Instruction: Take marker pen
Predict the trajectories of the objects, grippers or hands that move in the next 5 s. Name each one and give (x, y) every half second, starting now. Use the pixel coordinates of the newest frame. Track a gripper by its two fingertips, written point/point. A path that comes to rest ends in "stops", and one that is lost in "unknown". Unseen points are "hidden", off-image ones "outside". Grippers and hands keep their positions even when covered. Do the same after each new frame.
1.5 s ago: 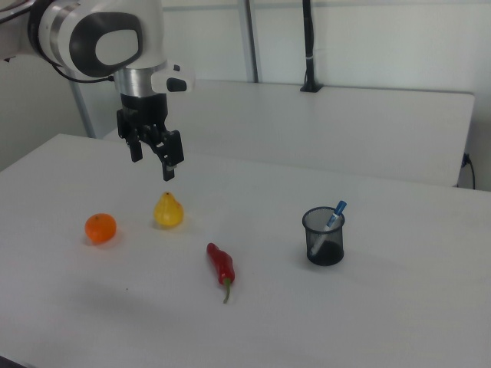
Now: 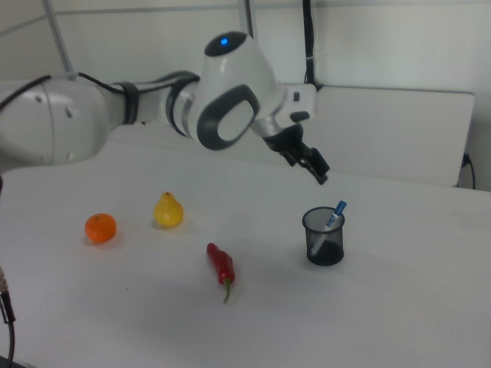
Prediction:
blue and white marker pen: (328, 228) (328, 228) (328, 228) (325, 209) (321, 182) (317, 155) (272, 168) (207, 201) (160, 231) (155, 256) (157, 261)
gripper: (320, 179)/(293, 163) (353, 199)/(327, 180) (358, 208)/(333, 190) (352, 209)/(342, 202) (350, 199)/(346, 196) (345, 135)/(340, 132) (290, 131)/(285, 128) (215, 167)/(210, 165) (183, 214)/(177, 212) (179, 240)/(173, 238) (180, 243)/(174, 241)

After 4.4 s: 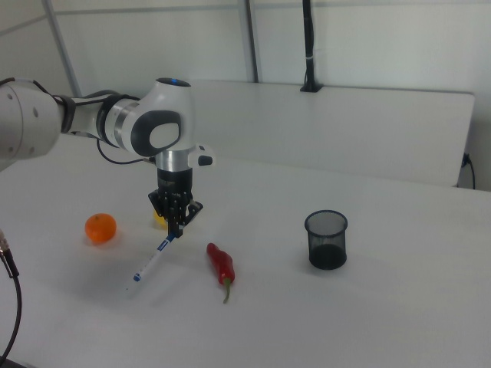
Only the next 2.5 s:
blue and white marker pen: (155, 256) (157, 260) (158, 265) (159, 269) stops
gripper: (179, 238)/(174, 236) (180, 242)/(174, 241) (181, 246)/(172, 243) (190, 236)/(165, 230) (201, 187)/(170, 175) (190, 175)/(158, 162)

